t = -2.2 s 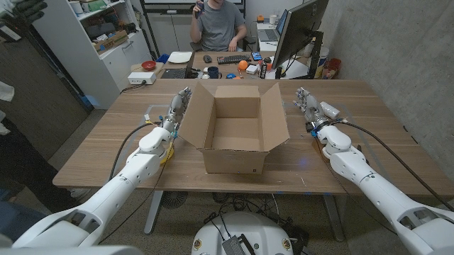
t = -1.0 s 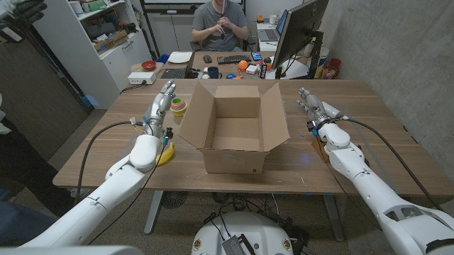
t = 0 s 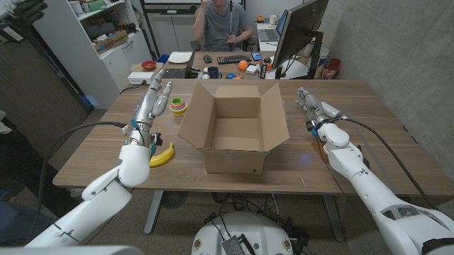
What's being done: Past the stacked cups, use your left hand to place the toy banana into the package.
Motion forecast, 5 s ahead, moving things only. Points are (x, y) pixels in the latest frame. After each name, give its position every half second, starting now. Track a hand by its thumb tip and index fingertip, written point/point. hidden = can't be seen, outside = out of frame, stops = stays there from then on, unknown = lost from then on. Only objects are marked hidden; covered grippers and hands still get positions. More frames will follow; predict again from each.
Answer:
left robot hand: (171, 83)/(163, 70) (166, 93)/(156, 79) (160, 104)/(148, 88) (157, 111)/(139, 93) (158, 118)/(137, 98) (159, 125)/(137, 104) (161, 131)/(140, 111) (164, 137)/(144, 118) (167, 145)/(148, 125) (168, 152)/(153, 131) (167, 157)/(156, 137)
right robot hand: (296, 101)/(299, 89) (294, 102)/(297, 90) (292, 103)/(295, 91) (290, 103)/(293, 91) (290, 103)/(292, 91) (289, 103)/(292, 91) stops

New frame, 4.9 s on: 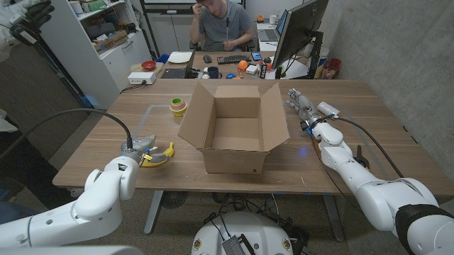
yellow toy banana: (155, 159) (155, 159) (155, 159) (155, 159) hidden (140, 161) (140, 160) hidden hidden hidden hidden
left robot hand: (167, 157)/(156, 136) (167, 159)/(157, 139) (166, 162)/(159, 142) (162, 164)/(159, 145) (154, 164)/(157, 147) (149, 164)/(155, 147) (149, 163)/(154, 146) (147, 156)/(151, 141) (143, 149)/(146, 135) (138, 142)/(143, 127) (140, 135)/(142, 120)

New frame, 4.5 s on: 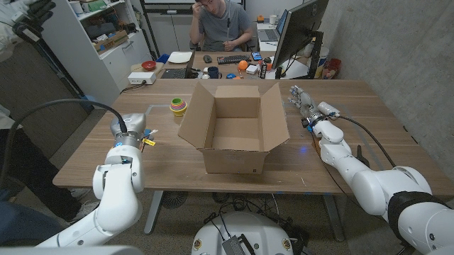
yellow toy banana: hidden hidden (132, 125) (134, 115) hidden hidden hidden hidden hidden (174, 82) (186, 82)
left robot hand: (138, 142)/(143, 127) (140, 135)/(142, 120) (142, 127)/(140, 113) (144, 118)/(142, 104) (146, 109)/(144, 96) (152, 99)/(147, 89) (164, 90)/(152, 82) (170, 84)/(159, 76) (180, 77)/(169, 69) (196, 74)/(184, 67) (207, 74)/(197, 67)
right robot hand: (289, 99)/(291, 88) (289, 99)/(291, 88) (289, 98)/(292, 88) (290, 99)/(293, 89) (292, 99)/(295, 89) (293, 99)/(296, 89) (295, 99)/(298, 89) (295, 99)/(299, 89) stops

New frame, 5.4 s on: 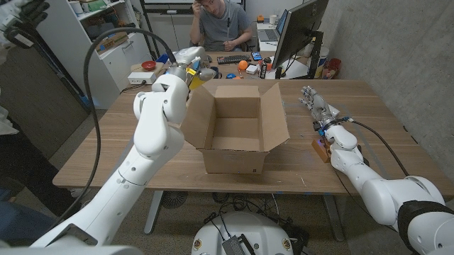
yellow toy banana: (194, 82) (208, 85) (217, 93) (220, 102) (220, 111) (219, 118) (220, 122) (220, 126) (222, 130) (223, 135) (225, 140)
left robot hand: (215, 74)/(205, 68) (228, 77)/(218, 70) (235, 87)/(226, 79) (236, 96)/(229, 88) (236, 106)/(228, 98) (235, 113)/(228, 105) (234, 118)/(227, 110) (233, 123)/(226, 115) (233, 128)/(225, 120) (235, 132)/(224, 123) (243, 131)/(224, 116)
right robot hand: (299, 98)/(303, 89) (302, 98)/(306, 89) (304, 94)/(308, 84) (304, 86)/(308, 76) (304, 80)/(308, 69) (304, 77)/(308, 66) stops

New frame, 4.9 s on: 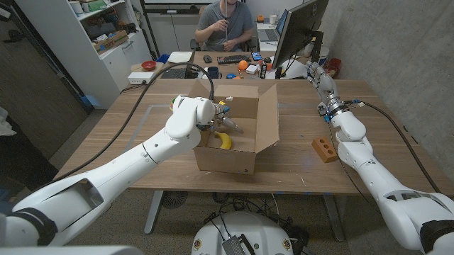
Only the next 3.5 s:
left robot hand: (243, 132)/(224, 116) (244, 130)/(223, 112) (245, 125)/(223, 106) (244, 119)/(225, 99) (244, 112)/(227, 92) (243, 106)/(227, 85) (243, 101)/(227, 76) (244, 96)/(227, 66)

